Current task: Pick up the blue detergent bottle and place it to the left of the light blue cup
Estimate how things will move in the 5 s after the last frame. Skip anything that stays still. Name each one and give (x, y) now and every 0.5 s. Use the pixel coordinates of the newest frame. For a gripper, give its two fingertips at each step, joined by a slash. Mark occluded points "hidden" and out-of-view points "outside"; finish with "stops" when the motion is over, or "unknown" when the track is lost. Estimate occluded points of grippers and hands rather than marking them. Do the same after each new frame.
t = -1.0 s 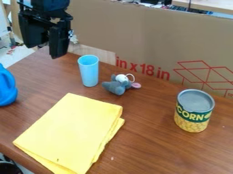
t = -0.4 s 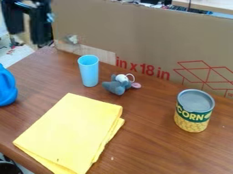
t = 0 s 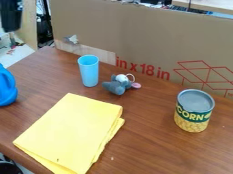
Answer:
blue detergent bottle: (0, 85) (0, 85) (0, 85) (0, 85) (0, 85) (1, 82) (2, 65) (17, 57) (33, 50) (40, 48) (42, 50)
black robot gripper: (0, 21)/(11, 31) outside outside (0, 47)/(0, 57) (0, 54)/(0, 63) (0, 54)/(0, 60) (0, 35)/(0, 40) (10, 30)/(14, 35) (19, 26)/(29, 30) (22, 22)/(34, 26) (19, 17)/(33, 22)

